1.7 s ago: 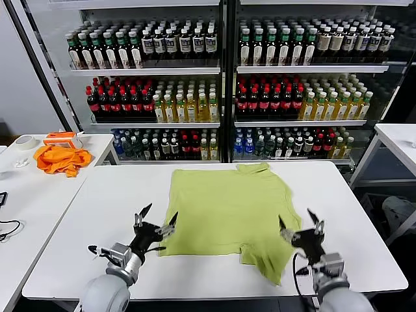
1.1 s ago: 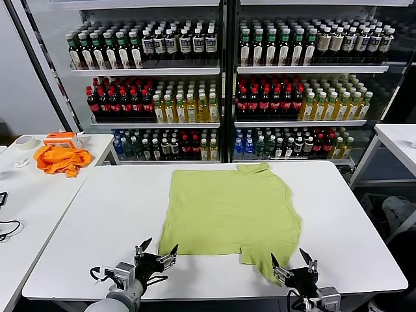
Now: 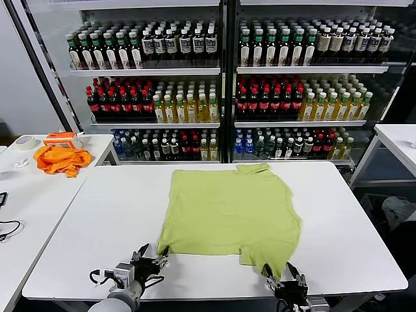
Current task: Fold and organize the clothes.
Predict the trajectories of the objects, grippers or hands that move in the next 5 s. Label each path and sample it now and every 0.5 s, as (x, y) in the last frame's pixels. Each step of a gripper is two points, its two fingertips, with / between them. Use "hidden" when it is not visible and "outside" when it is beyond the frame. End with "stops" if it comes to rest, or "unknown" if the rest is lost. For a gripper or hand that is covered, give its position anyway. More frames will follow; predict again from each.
lime green T-shirt: (233, 215) (232, 217) (231, 218) (230, 223) (228, 227) (228, 217) stops
robot's left gripper: (151, 246)/(169, 249) (164, 249)/(167, 250) (163, 244)/(165, 244) (154, 250)/(155, 250) (153, 244)/(155, 244) (158, 223)/(159, 223) (164, 217)/(165, 218) (158, 212)/(165, 214) (149, 218)/(169, 220) (152, 231)/(167, 233) (161, 236)/(164, 236)
robot's right gripper: (281, 269)/(265, 269) (272, 269)/(270, 269) (276, 265)/(275, 265) (280, 278)/(278, 278) (277, 257)/(275, 257) (275, 233)/(273, 233) (275, 229)/(273, 229) (283, 227)/(272, 227) (305, 240)/(280, 240) (300, 244)/(285, 243) (290, 246)/(288, 246)

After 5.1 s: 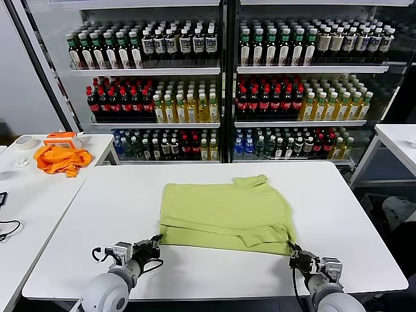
lime green T-shirt: (226, 216) (220, 228) (214, 240) (214, 240) (214, 240) (214, 240) (214, 240) (214, 240) (213, 240) (211, 240) (211, 245)
robot's left gripper: (161, 236)/(162, 237) (150, 250)/(151, 250) (142, 262)/(145, 263) (135, 240)/(154, 244) (140, 211)/(163, 215) (139, 202)/(160, 206) (139, 199)/(160, 202) (147, 202)/(159, 204) (155, 204)/(157, 204) (155, 201)/(156, 201) (153, 210)/(154, 210)
robot's right gripper: (289, 248)/(287, 248) (286, 263)/(284, 263) (290, 272)/(281, 273) (299, 235)/(274, 237) (280, 200)/(256, 200) (268, 193)/(246, 192) (265, 195)/(243, 194) (257, 196)/(246, 196) (253, 195)/(251, 195) (259, 195)/(257, 195) (263, 211)/(262, 211)

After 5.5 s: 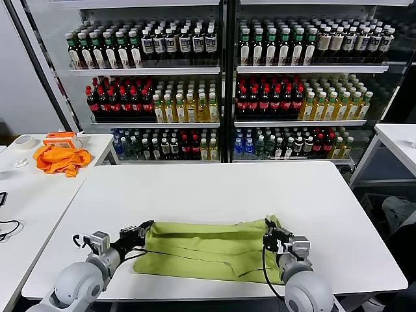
lime green T-shirt: (211, 250) (212, 252) (213, 252) (213, 252) (213, 252) (215, 252) (185, 247) (157, 243) (164, 244) (169, 244) (170, 244)
robot's left gripper: (154, 221)/(155, 221) (154, 228)/(156, 229) (151, 230)/(156, 231) (143, 227)/(162, 229) (141, 237)/(161, 238) (154, 239)/(160, 239) (134, 226)/(136, 226) (86, 205)/(89, 205) (132, 209)/(133, 209) (165, 220)/(166, 220) (184, 223)/(185, 223)
robot's right gripper: (268, 226)/(266, 226) (267, 235)/(265, 235) (272, 238)/(265, 238) (290, 239)/(266, 240) (294, 241)/(266, 241) (297, 241)/(269, 241) (299, 235)/(272, 236) (301, 233)/(274, 234) (308, 233)/(280, 233) (307, 235)/(279, 235) (309, 237)/(281, 237)

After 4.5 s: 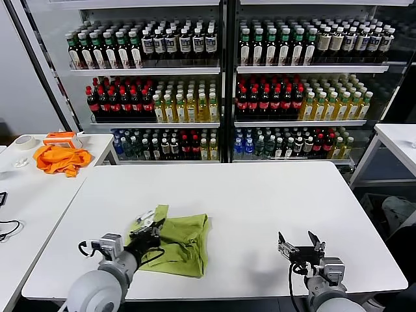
lime green T-shirt: (169, 244) (170, 244) (171, 244) (171, 244) (171, 245) (171, 245) (168, 244) (140, 234) (98, 220) (125, 222) (110, 212)
robot's left gripper: (165, 220)/(166, 220) (184, 223)/(185, 223) (196, 224)/(203, 224) (167, 217)/(187, 216) (132, 225)/(157, 227) (133, 234)/(155, 235) (142, 237)/(150, 237) (123, 214)/(125, 214) (96, 197)/(98, 197) (149, 210)/(151, 211) (109, 187)/(111, 187)

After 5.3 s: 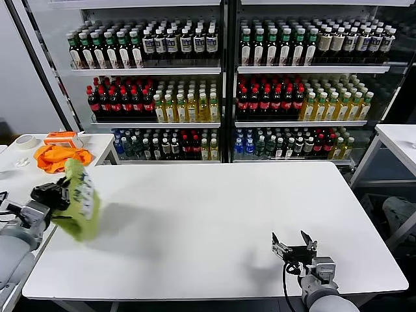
lime green T-shirt: (77, 202) (100, 217) (134, 227) (160, 222) (177, 223) (183, 225) (183, 225) (183, 225) (184, 225) (207, 225) (233, 226)
robot's left gripper: (69, 175)/(71, 176) (123, 210)/(124, 211) (161, 211)/(162, 212) (186, 203)/(188, 203) (168, 181)/(183, 182) (127, 176)/(154, 182) (117, 178)/(146, 185) (115, 180)/(143, 186) (113, 180)/(141, 186) (113, 178)/(141, 184) (116, 177)/(144, 184)
robot's right gripper: (300, 234)/(273, 235) (303, 235)/(275, 236) (305, 233)/(277, 234) (308, 229)/(279, 230) (298, 225)/(270, 226) (256, 217)/(230, 220) (232, 219)/(208, 222) (226, 226)/(207, 228) (214, 228)/(209, 228) (238, 216)/(236, 216) (265, 216)/(263, 217)

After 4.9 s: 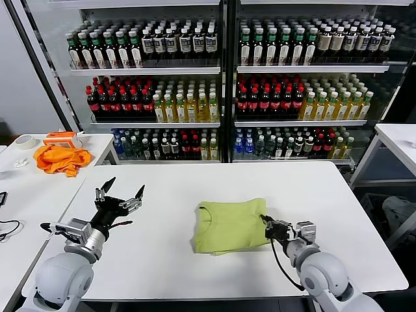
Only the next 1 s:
robot's right gripper: (262, 217)/(260, 217) (289, 202)/(275, 204) (319, 181)/(292, 185)

